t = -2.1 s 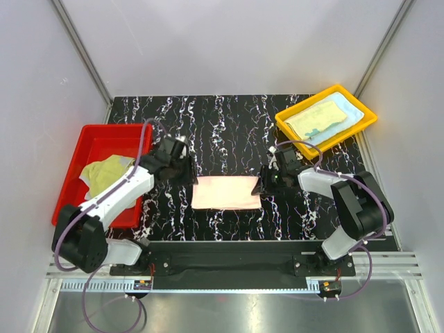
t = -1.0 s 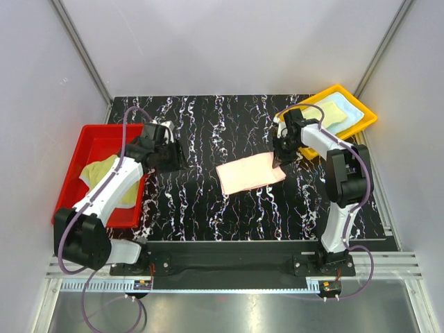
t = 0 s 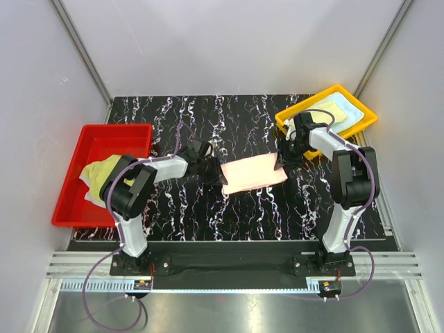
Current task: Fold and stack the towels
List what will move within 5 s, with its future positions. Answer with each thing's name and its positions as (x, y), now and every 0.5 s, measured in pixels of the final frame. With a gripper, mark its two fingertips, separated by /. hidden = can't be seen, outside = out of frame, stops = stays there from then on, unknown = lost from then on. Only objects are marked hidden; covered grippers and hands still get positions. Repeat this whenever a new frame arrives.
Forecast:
pink towel: (253, 173) (249, 173) (242, 174) (241, 174) (241, 175) (248, 172) (271, 154) (299, 129) (312, 119) (317, 118) (317, 118)
robot's left gripper: (224, 184)/(227, 183) (219, 182)/(219, 182) (214, 182)/(214, 182) (214, 183)/(214, 183) (213, 184)/(213, 184) (199, 181)/(205, 178) (186, 165)/(193, 163) (184, 165)/(191, 163) (184, 166)/(191, 163) (184, 165)/(191, 162) (162, 154)/(172, 150)
robot's right gripper: (275, 168)/(282, 170) (275, 175)/(280, 176) (270, 173)/(277, 176) (264, 171)/(272, 174) (265, 176)/(266, 176) (271, 167)/(271, 167) (294, 137)/(294, 137) (323, 114)/(323, 114) (337, 102)/(337, 102) (330, 106)/(349, 98) (322, 93)/(346, 93)

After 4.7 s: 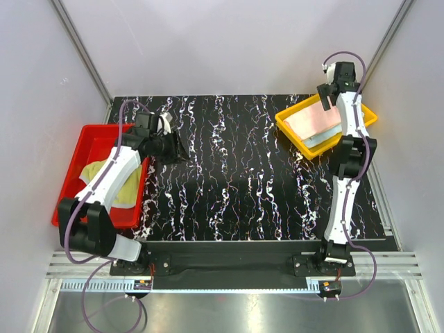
yellow and grey towel: (111, 182) (111, 182) (112, 182) (125, 117) (174, 157) (218, 202) (223, 193) (223, 193) (223, 193) (223, 194) (224, 197)
robot's left gripper: (181, 161)/(189, 159) (129, 154)/(140, 148) (120, 177)/(125, 174) (109, 115)/(109, 115) (188, 155)/(188, 155) (216, 189)/(217, 188) (201, 164)/(207, 160) (155, 161)/(160, 155) (155, 167)/(160, 161) stops
robot's right gripper: (330, 105)/(352, 97) (288, 100)/(310, 102) (247, 128)/(265, 128) (246, 128)/(263, 128) (254, 132)/(272, 134) (253, 169)/(272, 171) (238, 179)/(258, 173) (205, 190)/(211, 183) (199, 197)/(205, 191) (200, 201)/(205, 196) (204, 200)/(207, 198)

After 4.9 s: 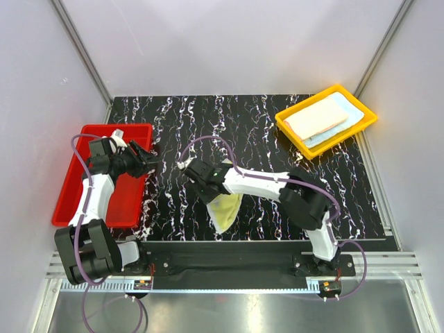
yellow and grey towel: (224, 196) (225, 201) (235, 192) (238, 189) (238, 191) (239, 195) (241, 198) (243, 200) (245, 201) stops
robot's left gripper: (155, 167)/(160, 160) (164, 168)/(171, 162) (196, 160)/(204, 156) (233, 150)/(239, 148) (233, 164)/(241, 162) (236, 168)/(240, 167) (216, 161)/(216, 161) (194, 163)/(198, 163) (214, 177)/(222, 177) (233, 168)/(239, 171) (232, 173)/(238, 176)
robot's right gripper: (204, 201)/(206, 198) (216, 192)/(217, 192) (261, 167)/(262, 167) (262, 172)/(263, 172) (261, 173)/(262, 173) (262, 173)/(263, 173) (232, 167)/(233, 167) (253, 172)/(254, 171) (274, 192)/(275, 192) (276, 185)/(276, 185) (276, 179)/(277, 179)

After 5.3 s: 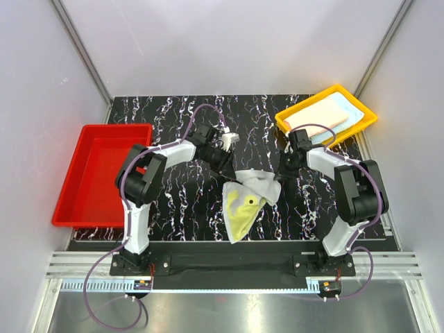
yellow and grey towel: (247, 200) (247, 200) (243, 165) (241, 149) (248, 181) (232, 172) (227, 158) (227, 169) (226, 173) stops
robot's left gripper: (233, 176)/(236, 178) (234, 174)/(234, 175) (218, 125)/(219, 125) (197, 119)/(198, 119) (200, 136)/(201, 136) (197, 114)/(198, 114) (199, 125)/(200, 125) (199, 143)/(199, 144) (194, 158)/(195, 158) (192, 179)/(195, 180) (188, 180)/(197, 181)
robot's right gripper: (275, 179)/(276, 179) (275, 178)/(276, 178) (274, 112)/(275, 112) (276, 119)/(277, 118) (291, 137)/(292, 136) (262, 113)/(263, 113) (255, 117)/(256, 116) (260, 139)/(261, 139) (256, 164)/(257, 163) (255, 184)/(256, 181) (253, 193)/(258, 187)

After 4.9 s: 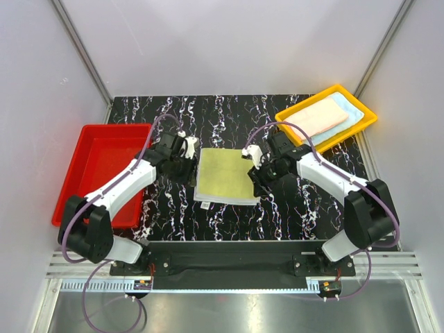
robot's left gripper: (187, 182)/(196, 184) (196, 189)/(202, 188) (195, 192)/(201, 191) (196, 194)/(199, 193) (198, 193)/(198, 193) (196, 191)/(199, 190) (199, 190)/(201, 190) (200, 191)/(200, 191) (196, 194)/(196, 194) (193, 203)/(193, 203) (192, 182)/(199, 181)
robot's right gripper: (254, 195)/(259, 188) (255, 181)/(260, 181) (257, 194)/(262, 195) (257, 196)/(258, 196) (257, 196)/(257, 196) (257, 194)/(257, 194) (256, 194)/(256, 194) (255, 190)/(255, 190) (254, 199)/(254, 199) (254, 205)/(255, 205) (257, 194)/(260, 195)

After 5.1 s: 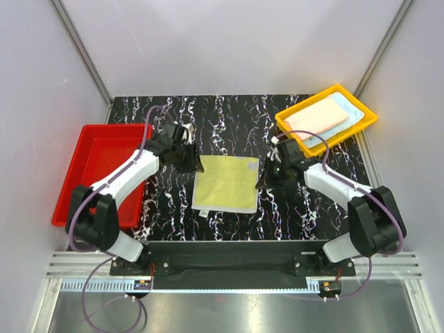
robot's left gripper: (196, 172)/(203, 171) (201, 168)/(207, 167) (200, 163)/(206, 161) (199, 159)/(205, 157) (194, 143)/(202, 143) (192, 152)/(199, 153) (192, 151)/(199, 153) (194, 151)/(200, 153) (195, 156)/(199, 157) (195, 152)/(202, 155) (196, 153)/(202, 156)
robot's right gripper: (256, 187)/(257, 187) (252, 172)/(252, 172) (253, 163)/(253, 163) (262, 159)/(262, 159) (254, 153)/(260, 151) (249, 159)/(256, 154) (254, 158)/(256, 156) (252, 156)/(256, 153) stops

